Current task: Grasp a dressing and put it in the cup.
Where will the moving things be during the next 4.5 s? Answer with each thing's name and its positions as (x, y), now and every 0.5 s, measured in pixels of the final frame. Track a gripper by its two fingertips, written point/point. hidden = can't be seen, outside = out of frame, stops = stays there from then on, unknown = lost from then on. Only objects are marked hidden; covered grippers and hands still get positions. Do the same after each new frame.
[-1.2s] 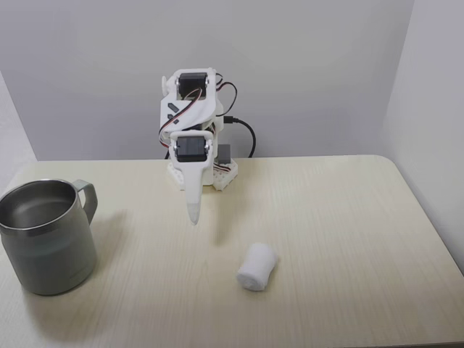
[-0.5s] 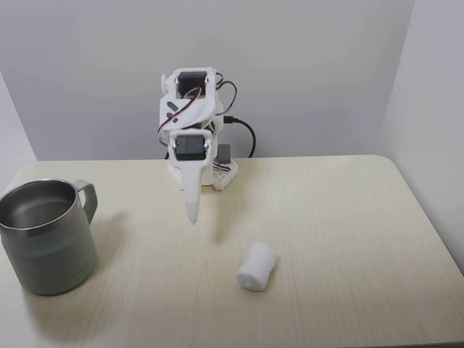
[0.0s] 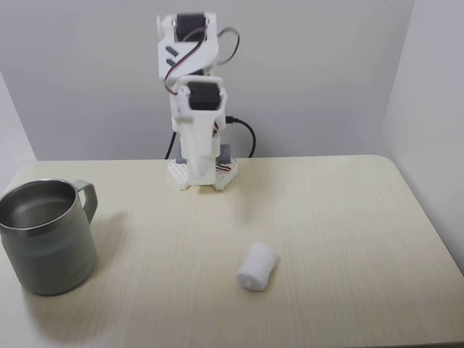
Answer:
white gauze roll: (257, 267) (257, 267) (257, 267) (254, 250) (245, 210) (125, 124) (66, 160) (30, 182) hidden hidden
white robot gripper: (201, 174)/(201, 178) (228, 212)/(254, 226) (242, 255)/(281, 268) (242, 251)/(272, 257) (238, 211)/(260, 216) (133, 136)/(130, 144) (71, 169)/(64, 176) (34, 189)/(20, 194) (34, 189)/(9, 191) (33, 189)/(0, 188)

